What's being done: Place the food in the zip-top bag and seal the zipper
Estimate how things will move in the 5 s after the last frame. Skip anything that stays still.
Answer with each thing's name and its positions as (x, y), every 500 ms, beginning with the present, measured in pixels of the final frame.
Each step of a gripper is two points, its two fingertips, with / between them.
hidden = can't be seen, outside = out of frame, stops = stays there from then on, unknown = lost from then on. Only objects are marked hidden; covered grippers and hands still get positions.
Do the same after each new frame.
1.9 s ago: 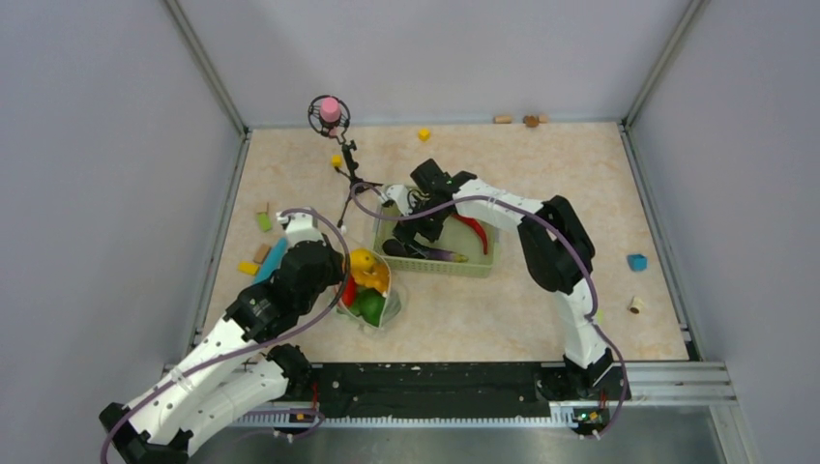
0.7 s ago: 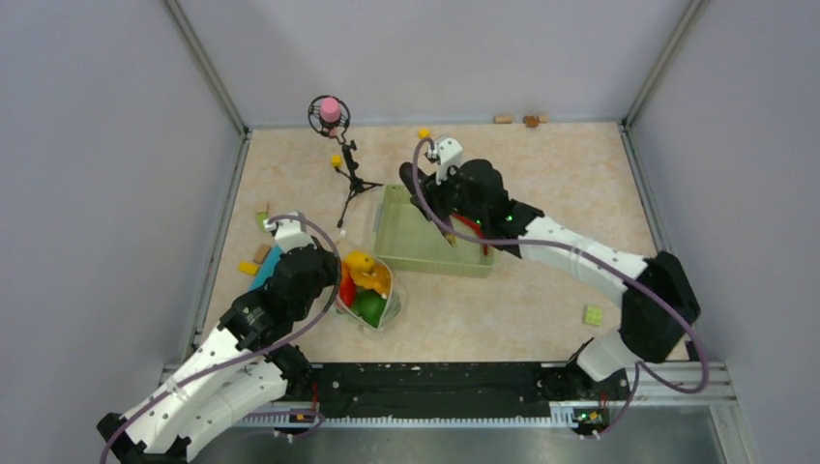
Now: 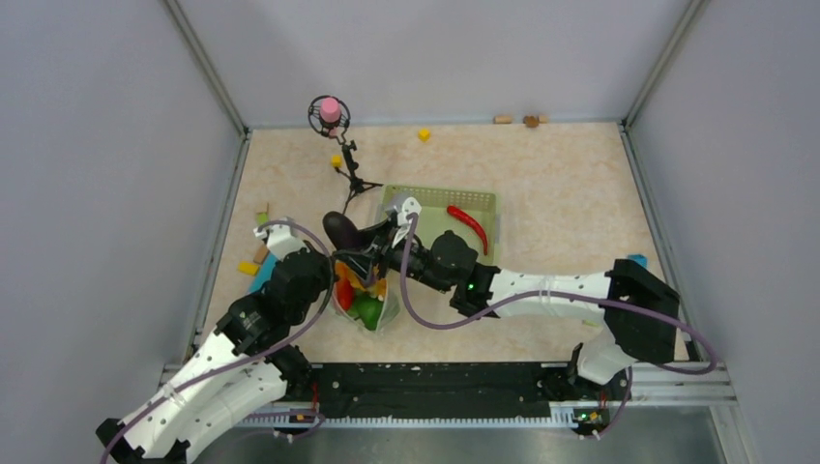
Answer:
purple eggplant: (352, 247) (352, 269) (355, 278) (358, 282) (357, 281) (357, 282) (362, 292) (367, 300) (372, 302) (366, 301) (373, 294)
right gripper: (345, 260)/(363, 244) (345, 278)/(361, 265) (348, 287)/(365, 275) (351, 291)/(368, 280) (349, 288)/(366, 277) (346, 284)/(363, 274) (348, 290)/(364, 278) (347, 294)/(364, 282) (346, 295)/(363, 284) (347, 290)/(364, 280) (355, 283)/(372, 275)

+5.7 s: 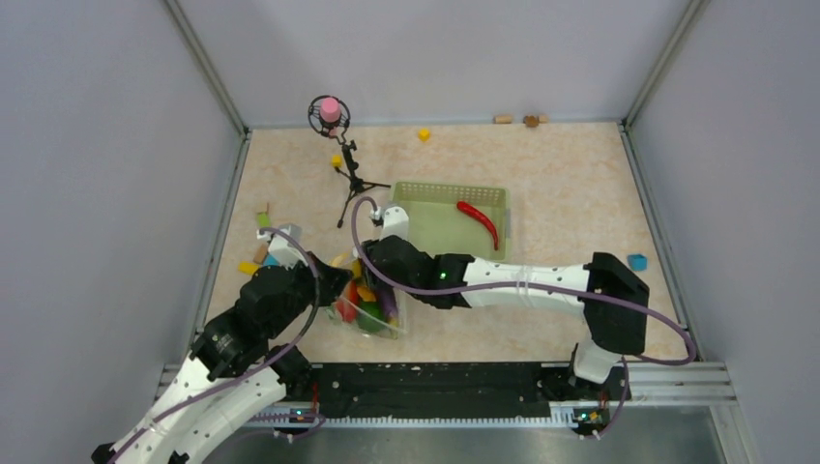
purple eggplant: (382, 285) (365, 284) (354, 283) (355, 284) (356, 285) (357, 285) (358, 285) (360, 286) (364, 287) (373, 271) (369, 270)
red chili pepper: (482, 220) (482, 220) (483, 221) (485, 222) (478, 222) (436, 231) (391, 262) (379, 299) (365, 292) (358, 279) (360, 277)
clear dotted zip-top bag with vegetables: (366, 295) (355, 291) (348, 289) (350, 290) (351, 290) (352, 290) (352, 290) (352, 289) (353, 284) (357, 273) (357, 273)
left gripper: (350, 272)/(350, 277) (332, 264)/(332, 269) (325, 259)/(325, 264) (330, 258)/(330, 263) (332, 259)/(332, 264) (333, 259)/(333, 265) (334, 261)/(334, 266) (338, 261)/(338, 267) stops
right gripper: (365, 274)/(383, 268) (366, 273)/(386, 285) (411, 248)/(431, 258) (465, 221)/(485, 213) (465, 224)/(482, 217) (432, 230)/(443, 227) (388, 262)/(398, 258) (376, 298)/(385, 292) (356, 283)/(369, 280) (350, 270)/(363, 269) (351, 275)/(364, 272)

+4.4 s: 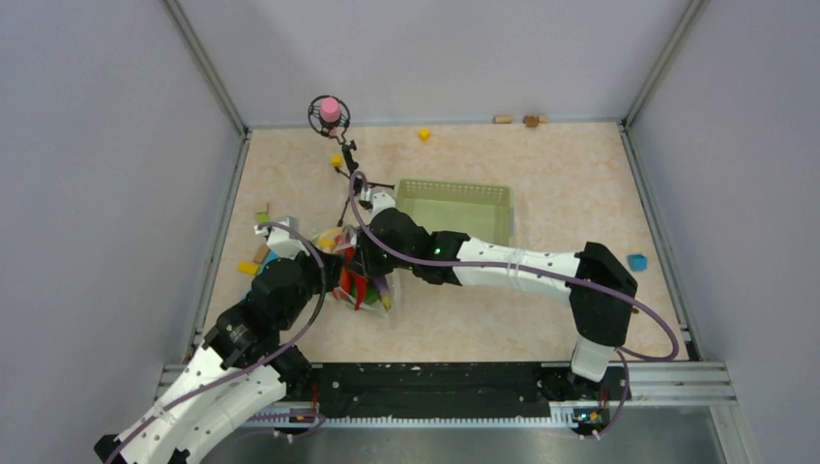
red chili pepper: (357, 279) (359, 278) (363, 282) (371, 290) (370, 292) (378, 299) (408, 318) (438, 333) (459, 335) (453, 332) (437, 326)
right gripper: (350, 269)/(363, 268) (351, 274)/(363, 272) (353, 278)/(366, 275) (367, 289)/(387, 296) (392, 282)/(413, 303) (403, 308)/(429, 328) (395, 303)/(419, 323) (392, 300)/(416, 320) (418, 312)/(439, 326) (444, 331)/(462, 331) (430, 328)/(442, 325)

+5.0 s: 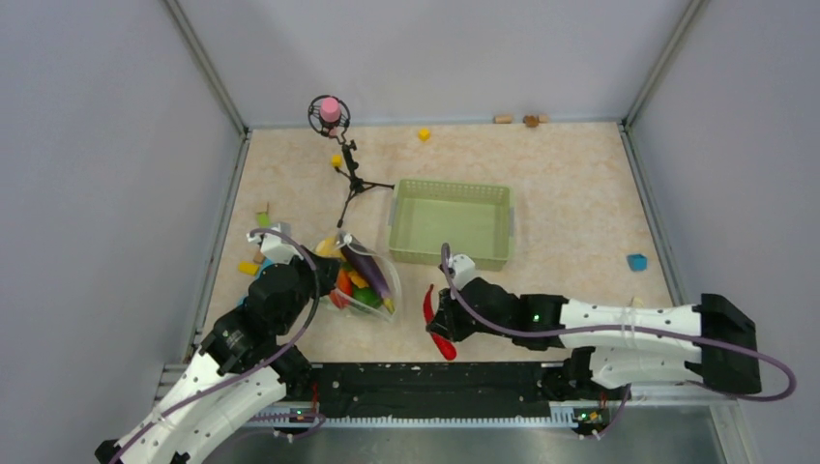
purple eggplant: (365, 268) (366, 268) (366, 269) (367, 269) (368, 267) (369, 265) (365, 267) (365, 268) (370, 270) (379, 272) (402, 263)
red chili pepper: (436, 326) (409, 309) (382, 293) (369, 285) (368, 285) (367, 286) (363, 285) (363, 286) (369, 291) (380, 294) (404, 283)
clear dotted zip-top bag with vegetables: (357, 276) (358, 276) (358, 276) (359, 275) (360, 275) (361, 274) (359, 274) (359, 274) (369, 280) (384, 286) (405, 282)
left gripper: (340, 263)/(340, 268) (341, 263)/(341, 268) (342, 264)/(342, 269) (342, 264)/(342, 269) (341, 263)/(341, 268) (340, 262)/(340, 267) (337, 261)/(337, 267) (336, 261)/(336, 267) (341, 264)/(341, 270) (350, 268)/(349, 273) (367, 266)/(366, 271)
right gripper: (429, 328)/(441, 324) (401, 310)/(412, 306) (374, 291)/(384, 287) (359, 281)/(371, 280) (357, 280)/(372, 284) (355, 278)/(374, 288) (371, 278)/(392, 292) (391, 284)/(405, 301) (396, 282)/(408, 296) (405, 275)/(415, 285) (441, 251)/(448, 258)

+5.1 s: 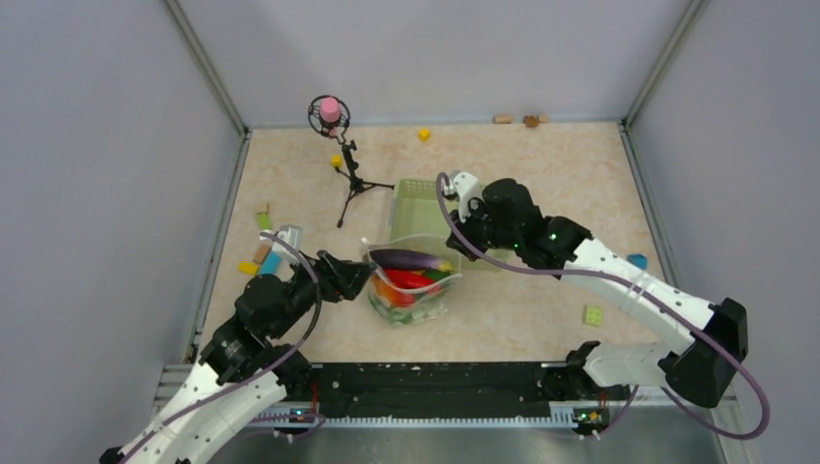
purple eggplant: (409, 260) (420, 260) (427, 259) (428, 260) (428, 260) (431, 262) (436, 264) (437, 265) (428, 268) (418, 278) (416, 278)
red chili pepper: (410, 279) (431, 276) (438, 275) (443, 274) (445, 273) (446, 275) (450, 277) (453, 275) (442, 280) stops
clear dotted zip-top bag with vegetables: (411, 281) (424, 279) (431, 280) (434, 281) (434, 281) (434, 283) (434, 287) (433, 291) (418, 305) stops
left gripper: (372, 265)/(370, 270) (367, 262)/(387, 284) (379, 265)/(397, 292) (381, 261)/(400, 287) (385, 260)/(402, 285) (395, 268)/(405, 285) (401, 275)/(404, 283) (401, 277)/(401, 281) (401, 276)/(401, 281) (394, 280)/(394, 285) (392, 281)/(392, 286)
right gripper: (451, 245)/(457, 251) (457, 233)/(464, 238) (462, 234)/(468, 237) (465, 238)/(472, 240) (466, 240)/(473, 242) (466, 240)/(473, 243) (466, 242)/(474, 245) (465, 247)/(480, 252) (441, 274)/(458, 280) (403, 280)/(413, 285) (396, 278)/(403, 282)

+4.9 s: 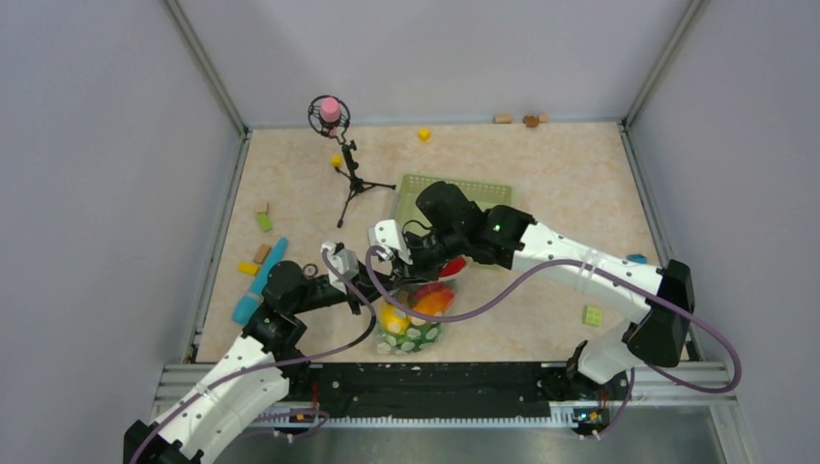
purple eggplant: (416, 278) (416, 278) (418, 279) (419, 279) (419, 280) (420, 282) (418, 281) (421, 276) (425, 272) (455, 281) (444, 290)
red chili pepper: (442, 274) (442, 274) (445, 277) (433, 284) (435, 282) (440, 277) (445, 277) (444, 283) (444, 290) (471, 308) (462, 315)
clear dotted zip-top bag with vegetables: (416, 308) (416, 308) (416, 308) (415, 309) (416, 309) (417, 310) (417, 307) (419, 299) (422, 293) (451, 300) (442, 310)
left gripper: (392, 281)/(392, 286) (392, 281)/(392, 286) (391, 285)/(391, 290) (391, 287)/(391, 291) (390, 288)/(390, 292) (389, 290)/(389, 294) (383, 282)/(383, 287) (377, 267)/(377, 271) (370, 251)/(370, 255) (352, 236)/(355, 241) (377, 248)/(387, 279)
right gripper: (396, 278)/(404, 282) (396, 279)/(402, 282) (405, 279)/(411, 282) (429, 269)/(435, 272) (423, 272)/(429, 275) (406, 281)/(413, 284) (405, 279)/(412, 282) (418, 273)/(424, 277) (432, 269)/(438, 273) (464, 280)/(470, 285) (449, 289)/(457, 293)

